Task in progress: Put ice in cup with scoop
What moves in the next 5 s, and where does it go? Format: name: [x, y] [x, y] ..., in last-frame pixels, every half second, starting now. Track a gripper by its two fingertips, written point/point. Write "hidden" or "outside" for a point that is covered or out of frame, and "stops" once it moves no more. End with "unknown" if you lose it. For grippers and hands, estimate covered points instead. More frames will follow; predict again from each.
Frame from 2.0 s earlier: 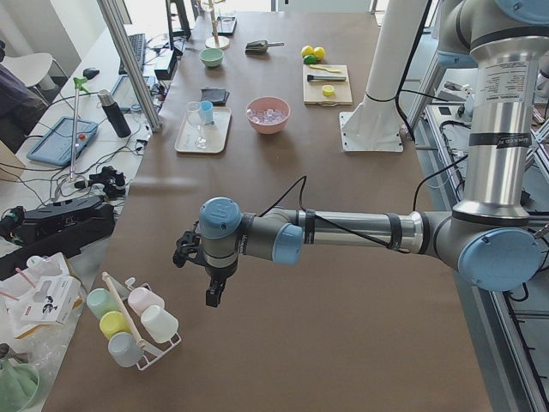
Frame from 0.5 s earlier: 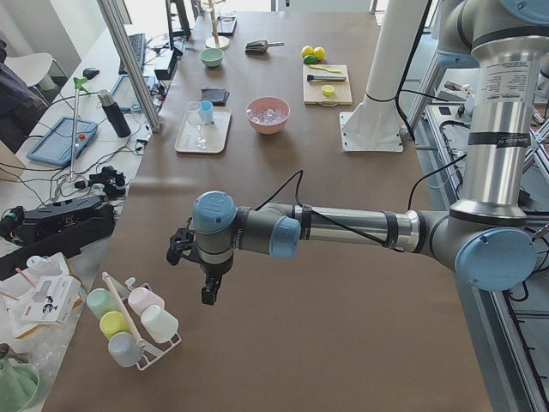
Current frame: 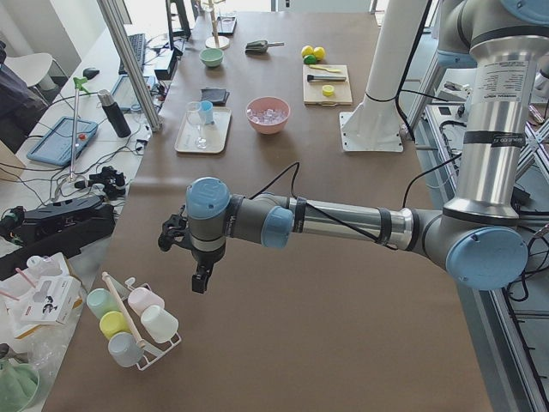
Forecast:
metal scoop: [261, 46] [261, 46] [261, 46] [261, 46] [261, 46] [261, 46] [261, 46] [262, 46] [261, 40] [259, 30] [258, 24]
robot's left gripper: [205, 290]/[216, 260] [199, 277]/[212, 249] [205, 252]/[220, 228] [215, 219]/[234, 200] [235, 187]/[255, 173] [244, 182]/[267, 174] [254, 172]/[276, 172] [260, 164]/[281, 165] [258, 159]/[278, 162] [261, 149]/[280, 153] [258, 143]/[277, 145]
robot's right gripper: [290, 16]/[290, 10] [286, 23]/[288, 17] [280, 38]/[283, 32] [277, 47]/[280, 41] [278, 53]/[280, 46] [279, 56]/[281, 51] [280, 58]/[281, 54] [284, 59]/[284, 57] [283, 48]/[283, 46] [281, 34]/[280, 32] [281, 29]/[280, 28]

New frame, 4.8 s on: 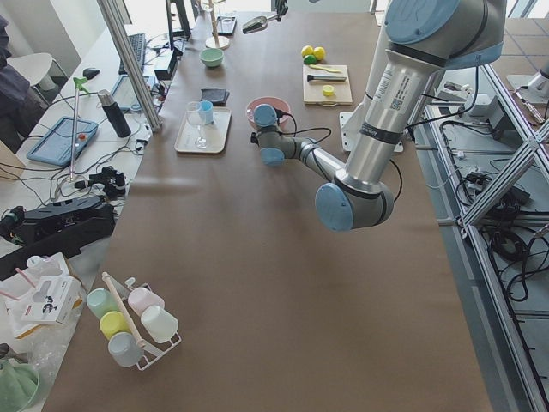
metal scoop: [258, 24] [257, 24] [261, 40] [266, 54] [272, 64] [273, 72] [273, 78] [272, 82] [272, 86] [272, 90] [271, 93]
robot's left gripper: [260, 146]/[279, 149] [256, 139]/[275, 142] [254, 138]/[273, 141] [253, 140]/[272, 142] [253, 139]/[272, 141] [254, 140]/[273, 140] [257, 139]/[275, 139] stops
robot's right gripper: [281, 30]/[280, 29] [280, 30]/[278, 28] [280, 34]/[277, 33] [282, 43]/[279, 42] [285, 45]/[281, 44] [285, 50]/[280, 49] [281, 56]/[276, 55] [280, 63]/[276, 62] [279, 68]/[275, 67] [279, 73]/[275, 72] [278, 78]/[273, 77]

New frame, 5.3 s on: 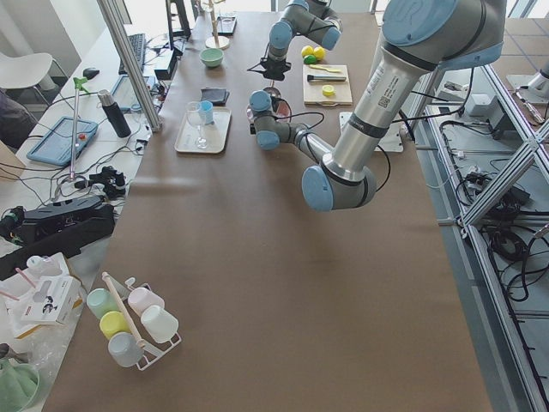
metal scoop: [271, 95] [269, 98] [268, 100] [266, 102] [264, 101] [263, 100] [262, 98] [261, 95] [258, 90] [240, 86] [222, 82]
clear ice cube: hidden hidden hidden [247, 112] [247, 125] [246, 138] [238, 144] [228, 148] stops
robot's right gripper: [278, 80]/[274, 79] [278, 84]/[274, 83] [278, 86]/[274, 85] [277, 91]/[273, 89] [279, 93]/[275, 91] [279, 95]/[275, 93] [281, 95]/[277, 94] [281, 95]/[277, 93] [277, 90]/[273, 88] [264, 82]/[262, 80] [246, 80]/[244, 77]

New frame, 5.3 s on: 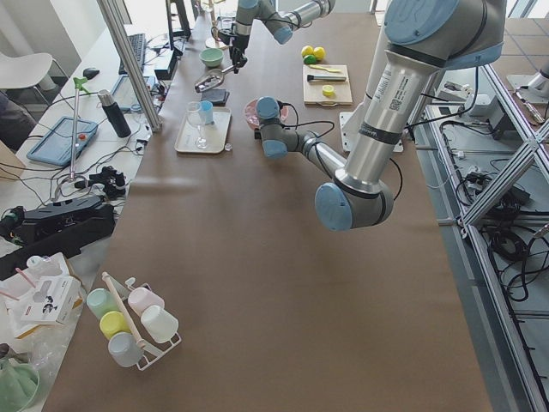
metal scoop: [212, 80] [214, 82] [216, 85] [218, 86] [216, 82] [213, 78] [222, 63] [236, 45] [250, 31] [258, 28] [259, 33]
robot's left gripper: [263, 141]/[283, 142] [266, 137]/[286, 136] [263, 142]/[284, 137] [262, 151]/[280, 140] [255, 167]/[268, 151] [235, 187]/[243, 168] [222, 227]/[230, 205] [234, 277]/[241, 251] [235, 281]/[243, 255] [235, 292]/[244, 265] [233, 302]/[241, 273]
robot's right gripper: [239, 80]/[237, 78] [238, 81]/[236, 79] [239, 80]/[237, 78] [241, 78]/[238, 76] [242, 77]/[239, 75] [237, 69]/[234, 67] [237, 54]/[235, 52] [260, 46]/[259, 44] [276, 34]/[276, 33] [279, 36]/[279, 35] [281, 40]/[281, 39]

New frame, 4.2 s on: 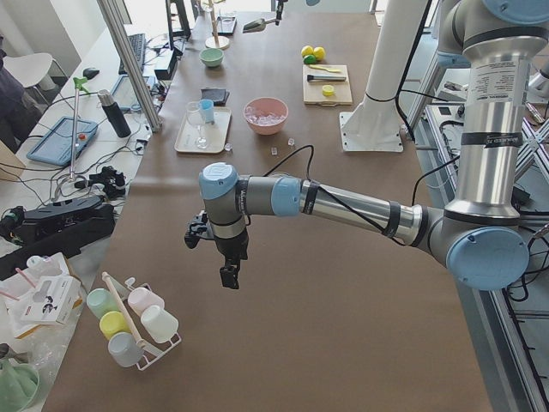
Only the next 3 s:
metal scoop: [257, 26] [259, 30] [260, 35] [261, 39] stops
robot's left gripper: [235, 286]/[243, 259] [234, 300]/[242, 271] [233, 302]/[241, 273] [233, 297]/[240, 268] [235, 289]/[242, 259] [233, 285]/[241, 256] [230, 284]/[239, 255]
robot's right gripper: [279, 33]/[279, 32] [279, 38]/[280, 37] [281, 43]/[282, 41] [282, 46]/[282, 45] [283, 47]/[283, 45] [283, 42]/[284, 38] [286, 23]/[285, 17]

